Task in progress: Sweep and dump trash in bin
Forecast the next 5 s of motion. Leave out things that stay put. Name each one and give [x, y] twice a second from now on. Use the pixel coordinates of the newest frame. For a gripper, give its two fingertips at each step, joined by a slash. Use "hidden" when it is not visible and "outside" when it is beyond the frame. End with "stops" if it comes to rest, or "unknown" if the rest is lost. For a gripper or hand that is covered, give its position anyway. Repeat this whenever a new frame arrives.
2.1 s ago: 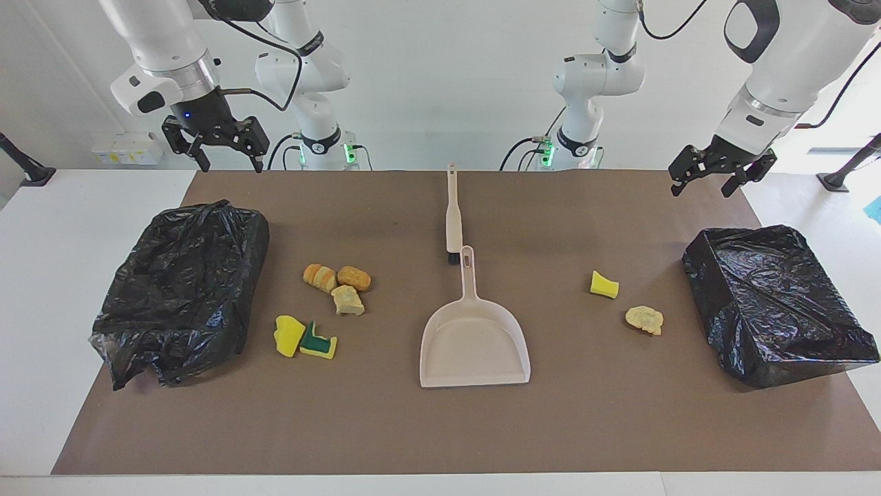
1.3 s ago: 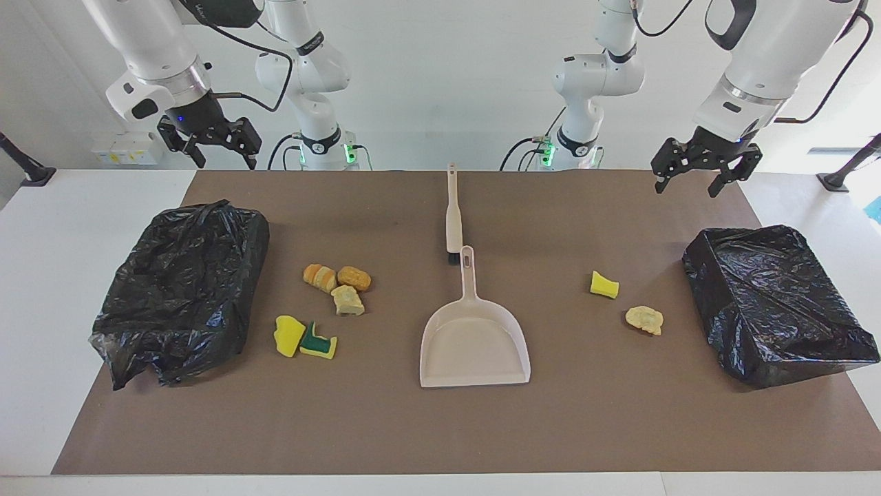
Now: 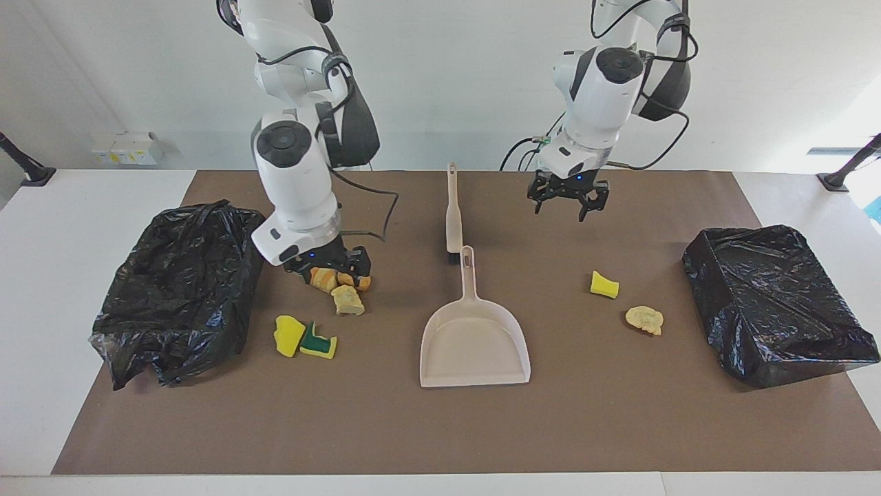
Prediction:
beige dustpan: [474, 336] [474, 336] [474, 336] [474, 336] [474, 336] [476, 337] [478, 342] [467, 329] [446, 292] [446, 270] [451, 266]
beige hand brush: [453, 219] [453, 219] hidden hidden hidden hidden hidden [500, 220] [551, 249] [623, 282] [659, 298]
pale bread slice: [644, 320] [644, 320] [644, 320] [644, 320] [644, 320] [644, 320] [644, 320] [644, 320] [644, 320] [644, 320] [626, 317]
robot's left gripper: [537, 212]/[578, 219] [465, 206]/[500, 212] [439, 189]/[471, 197] [436, 188]/[466, 195] [444, 194]/[457, 197] [451, 195]/[459, 197] [461, 188]/[470, 189] [499, 192]/[509, 192] [564, 231]/[575, 230] [644, 257]/[655, 256] [652, 263]/[663, 264]
robot's right gripper: [311, 280]/[355, 283] [378, 276]/[420, 278] [417, 273]/[457, 272] [448, 273]/[487, 269] [450, 278]/[485, 274] [461, 280]/[474, 278] [454, 284]/[467, 281] [412, 270]/[424, 263] [380, 255]/[386, 243] [382, 262]/[383, 250] [390, 263]/[391, 251]

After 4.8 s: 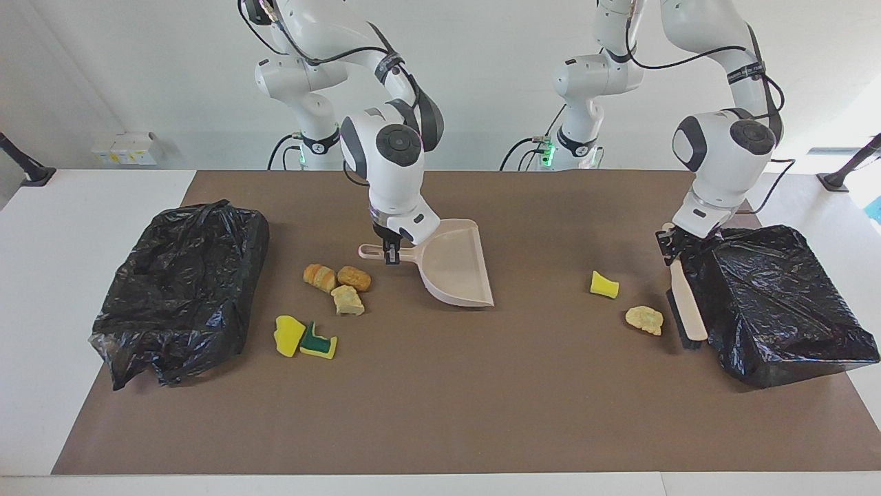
beige dustpan: [450, 262] [453, 271] [454, 273] [453, 273] [450, 274] [447, 276] [423, 286] [311, 277] [192, 263] [151, 258] [143, 260]
beige hand brush: [686, 299] [625, 296] [575, 285] [521, 267] [478, 255] [500, 265] [543, 272] [535, 260] [486, 225] [472, 203] [472, 204]
small yellow sponge piece: [604, 284] [602, 284] [555, 270] [499, 252] [457, 250] [447, 255] [425, 262] [322, 252] [210, 239] [174, 235] [180, 239]
pale bread slice: [644, 320] [602, 313] [551, 297] [499, 280] [455, 269] [443, 270] [419, 278] [310, 267] [193, 253] [161, 249] [173, 255]
robot's left gripper: [668, 263]/[679, 263] [619, 261]/[630, 262] [575, 250]/[585, 252] [519, 235]/[529, 237] [464, 220]/[473, 223] [493, 232]/[503, 233] [531, 235]/[541, 235] [524, 225]/[535, 225] [476, 195]/[485, 195] [461, 174]/[470, 174] [460, 183]/[480, 182]
robot's right gripper: [389, 263]/[388, 251] [396, 263]/[398, 251] [397, 265]/[399, 253] [397, 265]/[399, 253] [392, 268]/[393, 257] [391, 269]/[393, 257] [366, 275]/[370, 263] [236, 255]/[244, 243] [111, 234]/[122, 223] [58, 229]/[68, 216] [58, 241]/[64, 228]

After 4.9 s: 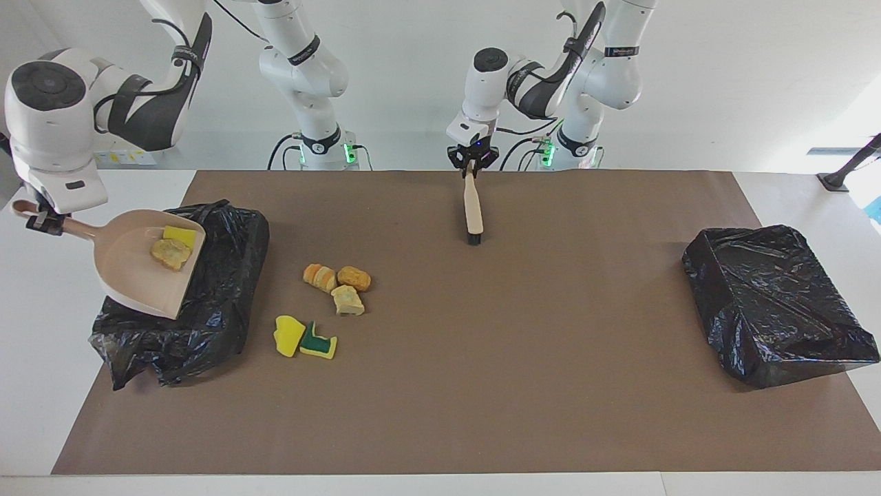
beige dustpan: [143, 259] [142, 264] [160, 242] [263, 266] [354, 285] [420, 303] [467, 319] [475, 330] stops
small yellow sponge piece: [179, 238] [187, 245] [219, 244] stops
pale bread slice: [171, 254] [188, 262] [224, 256] stops
robot's left gripper: [460, 181]/[476, 180] [494, 209]/[528, 206] [564, 238]/[602, 237] [627, 217]/[669, 220] [652, 192]/[698, 195] [653, 191]/[698, 193] [656, 189]/[702, 192] [655, 189]/[702, 192] [653, 191]/[699, 194] [630, 214]/[676, 219] [572, 259]/[617, 266]
robot's right gripper: [56, 240]/[63, 227] [51, 237]/[58, 224] [71, 188]/[85, 177] [208, 207]/[225, 202] [366, 222]/[381, 220] [452, 253]/[466, 253] [470, 263]/[483, 263] [465, 271]/[478, 271] [453, 270]/[484, 270] [424, 220]/[465, 220] [450, 167]/[486, 165]

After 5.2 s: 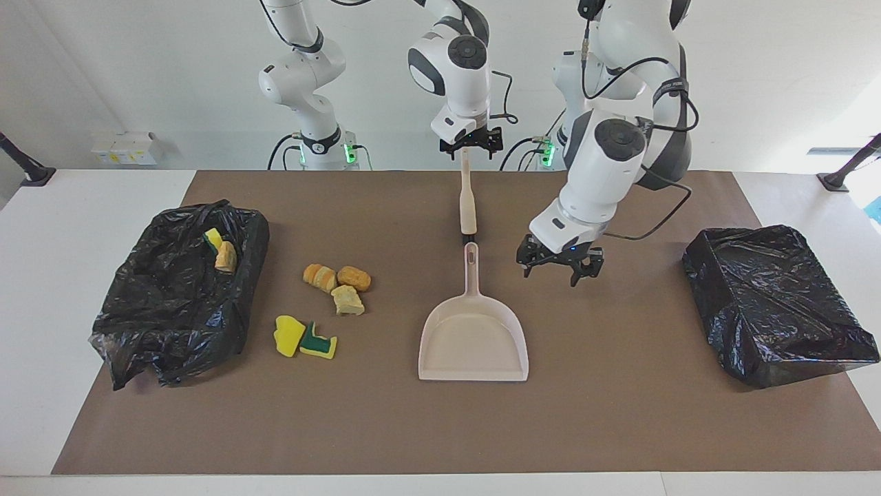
beige dustpan: [472, 332] [472, 332] [472, 332] [472, 332] [471, 333] [472, 334] [482, 339] [514, 340] [517, 315] [505, 295] [494, 281]
beige hand brush: [467, 203] [467, 203] [467, 203] [464, 204] [455, 206] [428, 210] [348, 237] [267, 284] [301, 289] [336, 280] [354, 269]
striped croissant piece: [319, 277] [319, 277] [319, 277] [319, 277] [319, 277] [319, 277] [319, 277] [319, 277] [329, 274] [343, 267] [356, 258]
brown bread roll: [354, 278] [354, 278] [354, 278] [354, 278] [354, 278] [354, 278] [354, 278] [354, 278] [359, 277] [372, 272] [391, 265]
pale bread chunk: [347, 299] [347, 299] [347, 299] [347, 299] [347, 299] [347, 299] [347, 299] [347, 299] [351, 297] [364, 293] [387, 285]
yellow sponge piece: [289, 335] [289, 335] [289, 335] [289, 335] [289, 335] [289, 335] [289, 335] [290, 335] [317, 329] [350, 319] [372, 309]
green and yellow sponge piece: [318, 343] [318, 343] [318, 343] [318, 343] [318, 343] [318, 343] [318, 343] [318, 343] [341, 341] [368, 338] [384, 338]
robot's left gripper: [531, 275]/[574, 282] [472, 273]/[510, 279] [455, 270]/[491, 274] [460, 270]/[480, 272] [465, 272]/[478, 273] [466, 273]/[480, 274] [491, 284]/[504, 287] [546, 279]/[558, 286] [566, 265]/[575, 275] [562, 257]/[569, 267] [553, 253]/[558, 264]
robot's right gripper: [454, 159]/[489, 158] [456, 169]/[487, 167] [456, 170]/[485, 170] [465, 177]/[473, 177] [452, 177]/[461, 177] [393, 173]/[403, 172] [296, 213]/[308, 213] [257, 242]/[269, 242] [274, 257]/[285, 256] [347, 235]/[357, 233] [349, 227]/[359, 226]

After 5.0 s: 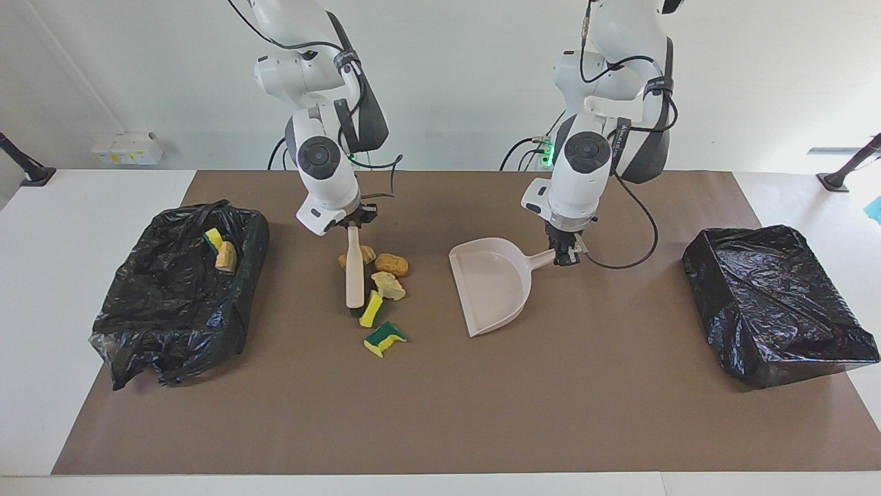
beige dustpan: [494, 281] [477, 276] [474, 277] [472, 276] [472, 276] [472, 276] [473, 279] [480, 286] stops
beige hand brush: [354, 269] [307, 249] [324, 245] [377, 252] [430, 255] [414, 255] [363, 270] [328, 313] [340, 326] [387, 296] [435, 252]
striped croissant piece: [357, 258] [357, 258] [357, 258] [401, 251] [454, 253] [469, 256] [469, 258] [471, 265] [474, 267] [470, 267] [466, 267]
brown bread roll: [391, 265] [391, 265] [391, 265] [420, 269] [462, 273] [475, 275] [477, 278] stops
pale bread chunk: [387, 285] [385, 285] [385, 285] [404, 291] [440, 301] [452, 305] [457, 309] [469, 318] [472, 320] [481, 312] [490, 304]
yellow sponge piece: [372, 309] [364, 310] [363, 310] [363, 310] [363, 310] [363, 310] [363, 310] [363, 310] [363, 310] [395, 286] [428, 252]
green and yellow sponge piece: [384, 338] [384, 338] [384, 338] [384, 338] [384, 338] [384, 338] [384, 338] [384, 338] [384, 338] [425, 319] [469, 300]
robot's left gripper: [553, 253]/[558, 263] [535, 249]/[539, 259] [531, 253]/[535, 264] [530, 255]/[533, 265] [530, 255]/[533, 265] [529, 256]/[532, 267] [530, 256]/[534, 266] [538, 256]/[544, 266] [535, 255]/[541, 265] [530, 252]/[536, 262] [528, 255]/[534, 264]
robot's right gripper: [349, 227]/[359, 226] [308, 206]/[318, 206] [320, 205]/[330, 206] [371, 212]/[380, 211] [440, 214]/[449, 214] [427, 203]/[437, 202] [336, 233]/[347, 230] [298, 288]/[308, 284] [345, 275]/[355, 271] [426, 235]/[435, 232] [410, 201]/[420, 198]

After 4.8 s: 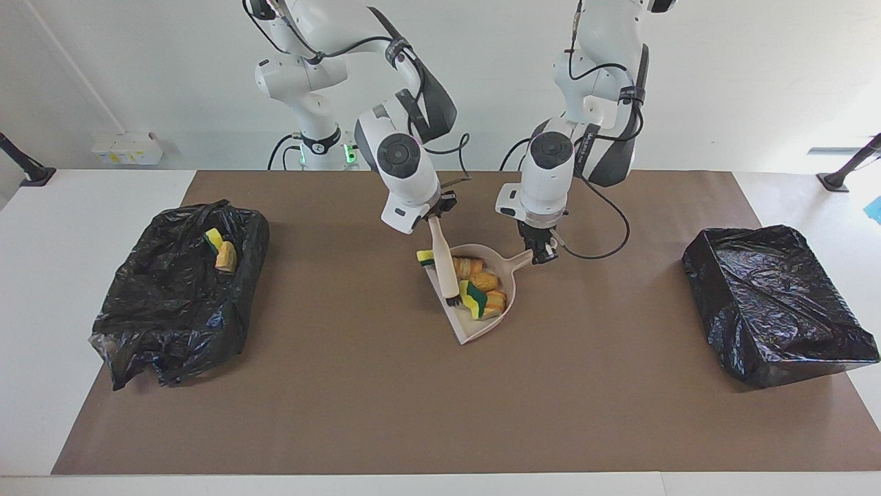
beige dustpan: [475, 287] [475, 288] [488, 282] [502, 272] [510, 253] [498, 240] [495, 249] [494, 256] [499, 260] [506, 262] [506, 262]
beige hand brush: [443, 260] [423, 242] [389, 244] [368, 241] [385, 222] [427, 212] [448, 209] [458, 205] [442, 210] [408, 242] [429, 240]
striped croissant piece: [467, 267] [465, 267] [483, 261] [501, 251] [508, 232] [494, 222] [492, 231] [490, 239] [491, 243] [502, 244] [502, 243]
brown bread roll: [483, 281] [479, 282] [493, 277] [508, 269] [515, 249] [502, 237] [502, 247] [503, 255] [506, 259] [516, 260] [515, 259]
pale bread chunk: [491, 303] [489, 306] [500, 300] [513, 291] [519, 271] [506, 258] [503, 268] [501, 276] [505, 281] [516, 281] [515, 280]
yellow sponge piece: [432, 258] [423, 246] [432, 238] [438, 233] [440, 233] [450, 237] [461, 247] [461, 255] [448, 259] [459, 260] [464, 260]
green and yellow sponge piece: [472, 298] [465, 303] [476, 296] [488, 284] [496, 265] [483, 251] [480, 260] [479, 269] [483, 274] [493, 275] [492, 275]
robot's left gripper: [528, 254]/[535, 263] [529, 255]/[534, 265] [552, 258]/[556, 269] [573, 231]/[577, 242] [561, 219]/[564, 228] [551, 224]/[554, 233] [548, 235]/[551, 244] [553, 248]/[556, 258] [552, 250]/[556, 260] [568, 245]/[571, 255] [565, 242]/[569, 251]
robot's right gripper: [424, 214]/[434, 211] [387, 199]/[398, 197] [352, 205]/[363, 203] [370, 183]/[379, 182] [409, 174]/[418, 173] [454, 173]/[462, 172] [470, 172]/[479, 170] [444, 163]/[454, 161] [423, 173]/[432, 171] [388, 207]/[398, 205] [411, 207]/[420, 204]

